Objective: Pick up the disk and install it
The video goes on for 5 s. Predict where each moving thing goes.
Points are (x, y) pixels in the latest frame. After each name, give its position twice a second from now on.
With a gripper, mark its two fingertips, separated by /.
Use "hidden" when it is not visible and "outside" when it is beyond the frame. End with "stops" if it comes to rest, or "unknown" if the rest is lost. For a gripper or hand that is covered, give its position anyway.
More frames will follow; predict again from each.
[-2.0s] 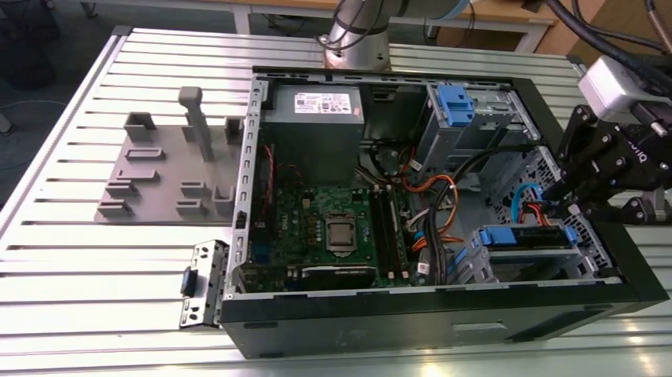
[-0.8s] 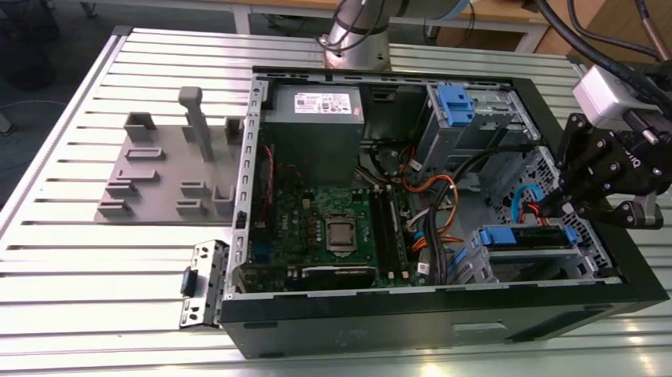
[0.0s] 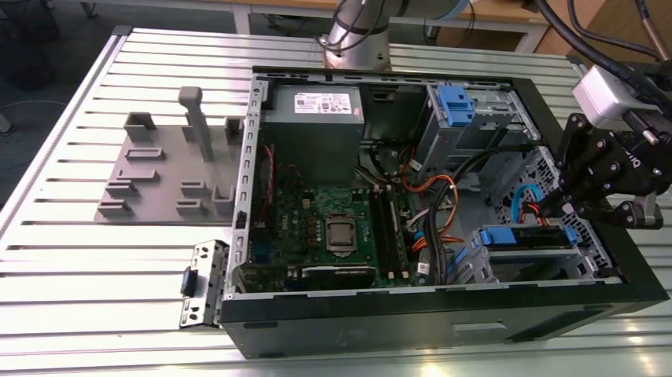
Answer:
gripper: (547, 207)/(549, 212) (540, 211)/(542, 216) (538, 216)/(540, 221) (536, 218)/(539, 223) (536, 220)/(538, 225) stops

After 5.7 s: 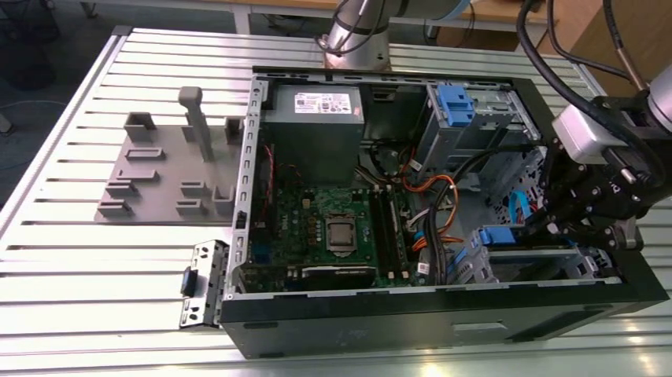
gripper: (532, 226)/(534, 231) (532, 227)/(534, 232) (531, 224)/(535, 234) (538, 217)/(543, 227) (537, 214)/(541, 224) (538, 219)/(538, 220) (539, 221)/(539, 221) (537, 223)/(537, 223) (537, 223)/(537, 224) (544, 220)/(544, 220) (552, 216)/(552, 216)

